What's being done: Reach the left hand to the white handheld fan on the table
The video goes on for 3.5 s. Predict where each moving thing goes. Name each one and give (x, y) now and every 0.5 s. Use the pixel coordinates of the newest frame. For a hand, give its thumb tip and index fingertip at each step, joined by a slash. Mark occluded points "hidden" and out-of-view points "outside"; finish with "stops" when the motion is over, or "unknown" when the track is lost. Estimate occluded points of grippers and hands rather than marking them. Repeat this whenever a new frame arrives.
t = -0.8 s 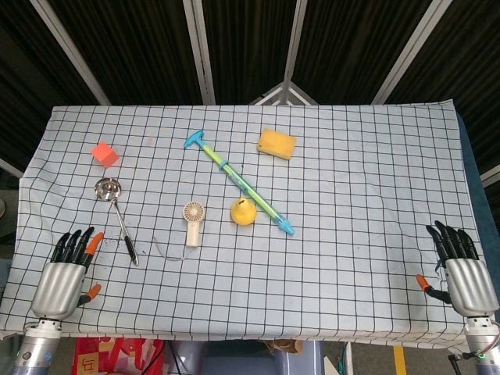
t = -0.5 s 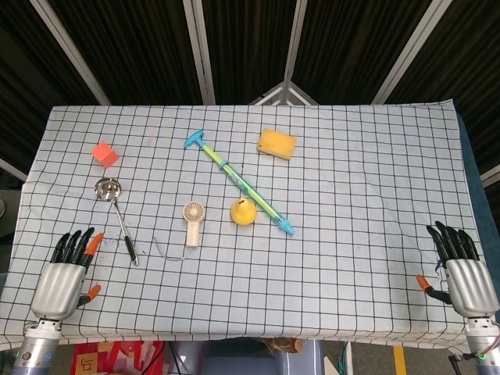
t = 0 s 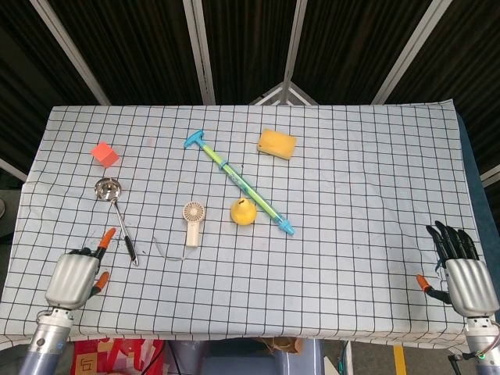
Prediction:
left robot hand: (107, 273)/(114, 228) (149, 255)/(162, 220) (172, 255)/(185, 221) (177, 256)/(189, 222) (180, 256)/(192, 223) (181, 257)/(193, 223) (181, 257)/(193, 223) (177, 245)/(187, 209)

